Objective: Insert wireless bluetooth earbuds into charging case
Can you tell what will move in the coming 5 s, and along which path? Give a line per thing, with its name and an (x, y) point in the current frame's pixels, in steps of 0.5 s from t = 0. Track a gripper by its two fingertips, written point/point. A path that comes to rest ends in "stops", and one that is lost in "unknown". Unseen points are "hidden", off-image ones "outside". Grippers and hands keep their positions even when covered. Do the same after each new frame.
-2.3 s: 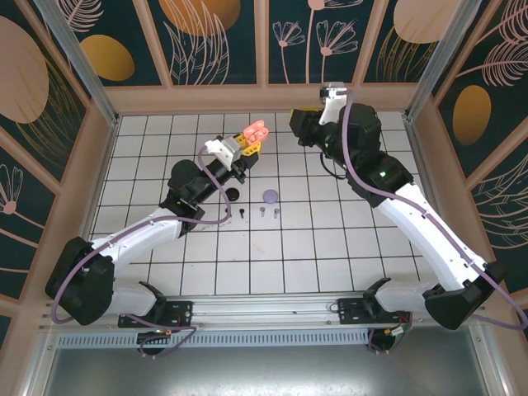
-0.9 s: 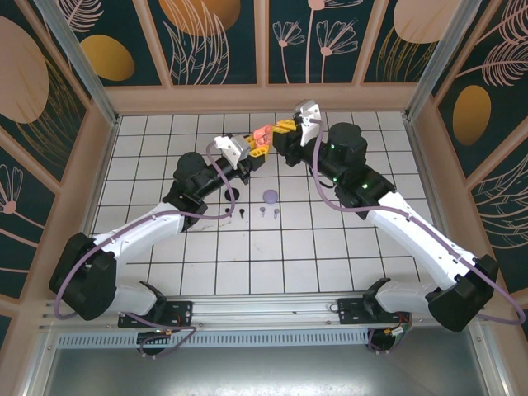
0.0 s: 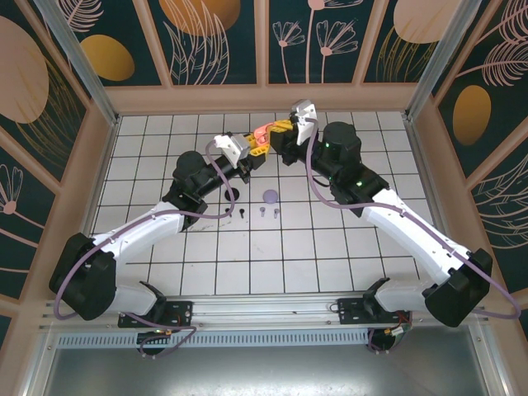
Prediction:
pink charging case: (264, 134) (264, 135) (265, 137) (267, 139) (268, 138) (263, 132) (253, 126) (230, 117) (210, 115) (202, 117) (201, 116)
pink earbud: (266, 130) (266, 131) (266, 133) (267, 138) (274, 182) (258, 264) (243, 292) stops
robot's left gripper: (265, 138)/(269, 144) (265, 139)/(269, 144) (265, 140)/(270, 146) (267, 143)/(271, 148) (267, 142)/(271, 147) (265, 137)/(269, 142) (253, 130)/(258, 134) (226, 119)/(232, 122) (208, 120)/(214, 122) (202, 121)/(208, 123) (201, 121)/(208, 122)
robot's right gripper: (270, 127)/(275, 124) (270, 128)/(275, 124) (269, 132)/(273, 128) (270, 137)/(275, 133) (272, 140)/(280, 134) (275, 144)/(288, 135) (288, 171)/(302, 166) (254, 232)/(268, 230) (235, 271)/(249, 269) (234, 283)/(247, 282) (236, 289)/(248, 287)

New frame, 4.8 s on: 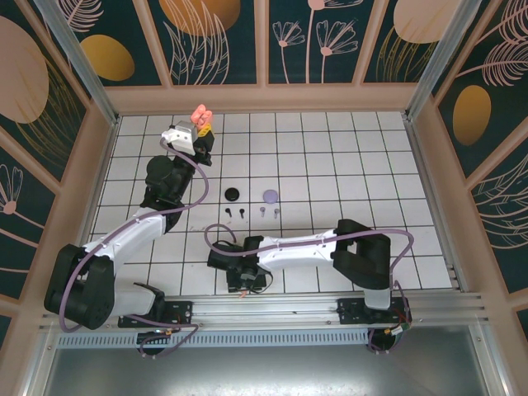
pink earbud: (243, 292) (243, 292) (245, 285) (264, 263) (300, 238) (304, 237) (309, 235) hidden (304, 239) stops
robot's right gripper: (235, 288)/(248, 286) (237, 290)/(248, 288) (242, 289)/(248, 288) (270, 243)/(276, 243) (299, 232)/(305, 230) (295, 227)/(312, 227) (295, 221)/(312, 223) (297, 232)/(314, 234) (293, 235)/(310, 236) (296, 229)/(311, 231) (299, 232)/(311, 233)

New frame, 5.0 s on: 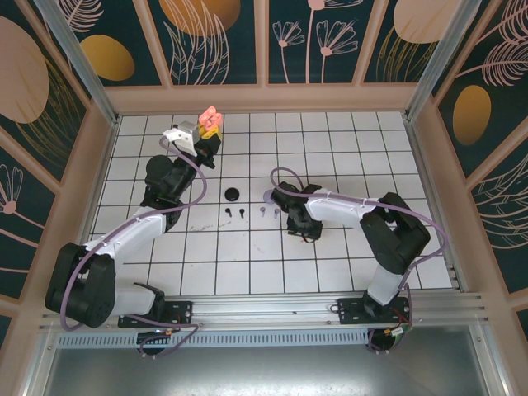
pink charging case: (210, 118) (210, 118) (211, 118) (224, 128) (239, 140) (258, 153) (262, 149) stops
pink earbud: (304, 238) (304, 238) (301, 239) hidden hidden hidden hidden hidden hidden (266, 140) (262, 144)
robot's left gripper: (211, 123)/(217, 125) (211, 123)/(216, 125) (212, 123)/(217, 125) (218, 127)/(223, 130) (241, 146)/(245, 151) (258, 156)/(261, 161) (260, 152)/(264, 158) stops
robot's right gripper: (299, 232)/(311, 233) (300, 234)/(310, 235) (300, 234)/(306, 234) (300, 212)/(306, 213) (287, 138)/(294, 138) (279, 123)/(287, 119) (274, 126)/(280, 122) (270, 129)/(276, 126) (270, 135)/(275, 131) (269, 136)/(274, 133) (266, 138)/(271, 135)

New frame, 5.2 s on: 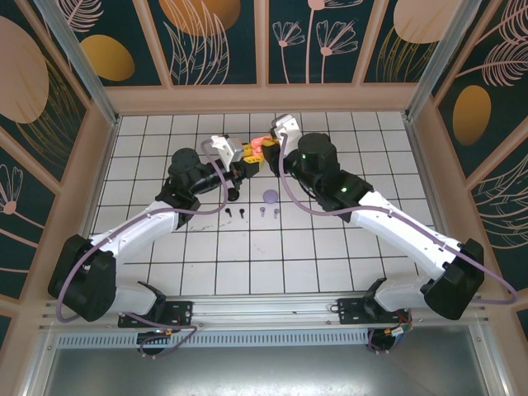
pink charging case: (262, 145) (263, 145) (264, 144) (265, 145) (270, 153) (277, 158) (310, 162) hidden hidden (319, 181) (319, 181)
pink earbud: (261, 145) (260, 147) (267, 147) (269, 147) (272, 154) hidden hidden hidden hidden hidden hidden
robot's left gripper: (262, 149)/(265, 155) (263, 150)/(266, 155) (263, 148)/(267, 153) (264, 148)/(267, 153) (269, 156)/(271, 161) (273, 155)/(275, 160) (309, 162)/(312, 164) (322, 182)/(326, 182) (309, 183)/(322, 185) (271, 139)/(292, 142) (215, 138)/(246, 137)
robot's right gripper: (264, 141)/(269, 137) (262, 145)/(274, 137) (262, 154)/(281, 140) (279, 109)/(291, 106) (264, 115)/(265, 115) (290, 144)/(291, 144) (342, 161)/(357, 170) (346, 155)/(362, 166) (343, 153)/(362, 164) (326, 155)/(345, 165) (270, 176)/(290, 180)

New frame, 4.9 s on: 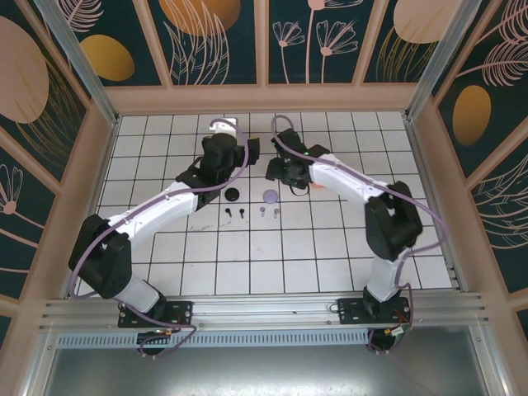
round purple charging case: (271, 196) (271, 196) (271, 196) (271, 196) (271, 196) (285, 165) (281, 157) stops
robot's left gripper: (220, 137)/(251, 137) (190, 133)/(217, 127) (200, 136)/(221, 129) (202, 137)/(222, 129) (210, 149)/(227, 143) (243, 160)/(254, 159) (266, 162)/(273, 161) (272, 156)/(278, 155) (275, 152)/(280, 152) stops
robot's right gripper: (273, 175)/(293, 179) (265, 185)/(284, 189) (262, 192)/(280, 196) (264, 194)/(278, 196) (266, 192)/(278, 194) (281, 158)/(291, 164) (279, 148)/(287, 156) (278, 147)/(286, 155) (276, 146)/(284, 154) stops

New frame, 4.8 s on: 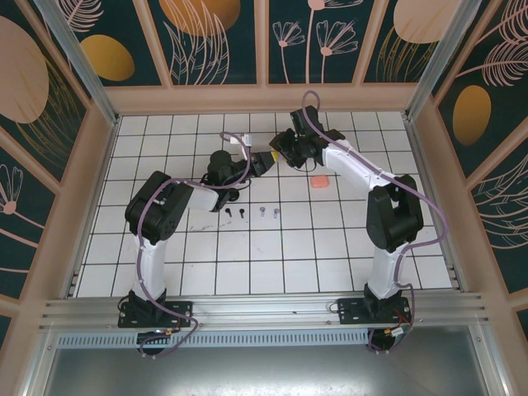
round purple charging case: (278, 156) (277, 157) (277, 164) (276, 169) (277, 165) (275, 162) (276, 160) (276, 160) (275, 159) (277, 158) (281, 155)
robot's left gripper: (277, 153)/(279, 153) (277, 156)/(278, 156) (274, 159)/(276, 160) (276, 167)/(277, 168) (275, 165)/(277, 166) (275, 160)/(276, 161) (276, 159)/(277, 161) (276, 160)/(277, 161) (276, 159)/(277, 160) (275, 158)/(277, 159) (262, 145)/(273, 152)
robot's right gripper: (273, 146)/(282, 155) (282, 133)/(296, 148) (291, 155)/(306, 159) (281, 163)/(294, 161) (283, 163)/(293, 163) (291, 163)/(300, 162) (286, 162)/(292, 162) (281, 160)/(286, 160) (280, 159)/(282, 159) (281, 159)/(281, 159) (287, 156)/(287, 156)

